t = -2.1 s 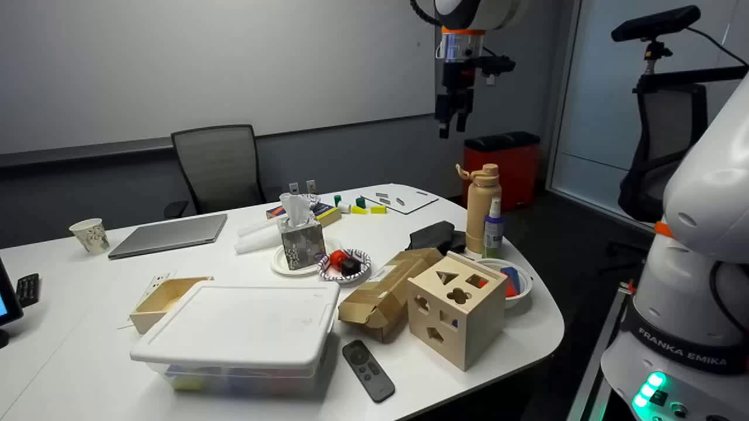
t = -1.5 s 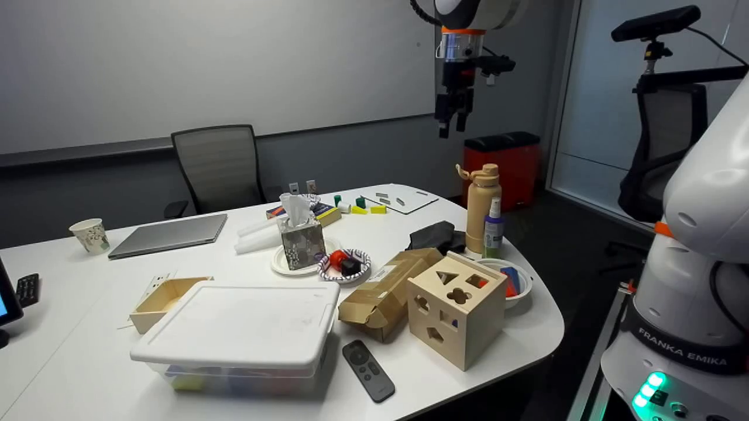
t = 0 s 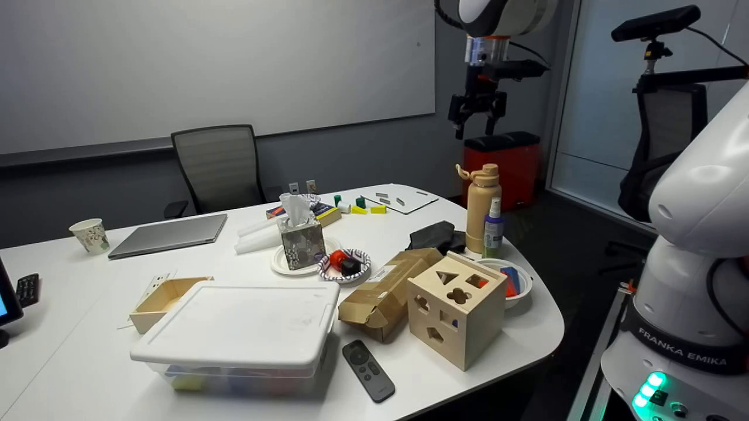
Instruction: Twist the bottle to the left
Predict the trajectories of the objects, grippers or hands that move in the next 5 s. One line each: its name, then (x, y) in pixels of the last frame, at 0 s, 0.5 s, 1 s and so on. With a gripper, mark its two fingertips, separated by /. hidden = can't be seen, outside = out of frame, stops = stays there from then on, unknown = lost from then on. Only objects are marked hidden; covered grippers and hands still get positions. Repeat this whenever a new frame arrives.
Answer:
gripper: (489, 138)/(462, 143) (514, 155)/(481, 160) (530, 157)/(496, 162) (525, 160)/(492, 164) (514, 161)/(482, 165) (507, 167)/(475, 170) (503, 170)/(480, 173) (499, 172)/(484, 173) stops

